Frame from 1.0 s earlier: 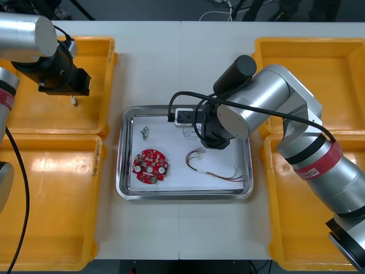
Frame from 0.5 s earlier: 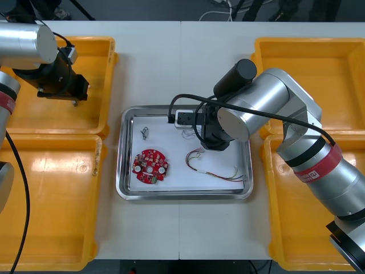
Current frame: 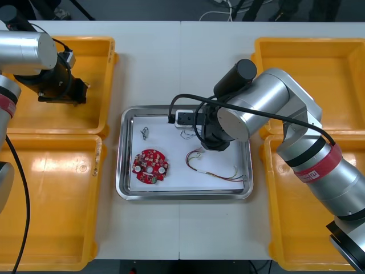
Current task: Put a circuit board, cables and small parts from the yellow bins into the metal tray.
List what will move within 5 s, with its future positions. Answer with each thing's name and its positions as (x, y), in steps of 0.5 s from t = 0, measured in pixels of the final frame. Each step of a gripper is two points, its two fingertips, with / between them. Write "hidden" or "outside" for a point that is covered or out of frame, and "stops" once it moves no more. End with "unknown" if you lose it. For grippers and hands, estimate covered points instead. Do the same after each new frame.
small metal motor with wire lead: (80, 94) (81, 94) (82, 95) (77, 92) (76, 83) (103, 80) (137, 97) (151, 109) (159, 118) (168, 128) (170, 130)
robot's left gripper: (84, 101)/(67, 101) (78, 100)/(73, 100) (77, 100)/(73, 100) (70, 94)/(67, 94) (62, 88)/(58, 87) (92, 82)/(87, 81) (130, 101)/(125, 101) (154, 120)/(150, 119) (163, 128)/(159, 128) (170, 131)/(152, 130) (168, 130)/(151, 129)
robot's right gripper: (204, 140)/(205, 123) (218, 143)/(219, 126) (237, 124)/(242, 108) (257, 95)/(270, 81) (293, 85)/(310, 77) (313, 102)/(334, 99) (329, 125)/(350, 127) (348, 138)/outside (350, 147)/outside stops

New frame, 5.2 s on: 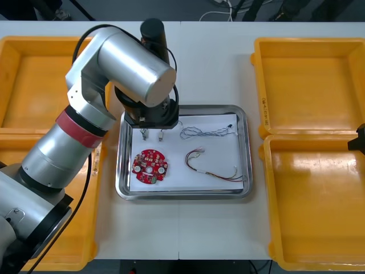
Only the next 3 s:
robot's left gripper: (167, 125)/(149, 124) (148, 99)/(129, 100) (98, 87)/(78, 85) (43, 103)/(22, 103) (20, 130)/outside (10, 150)/outside (5, 156)/outside

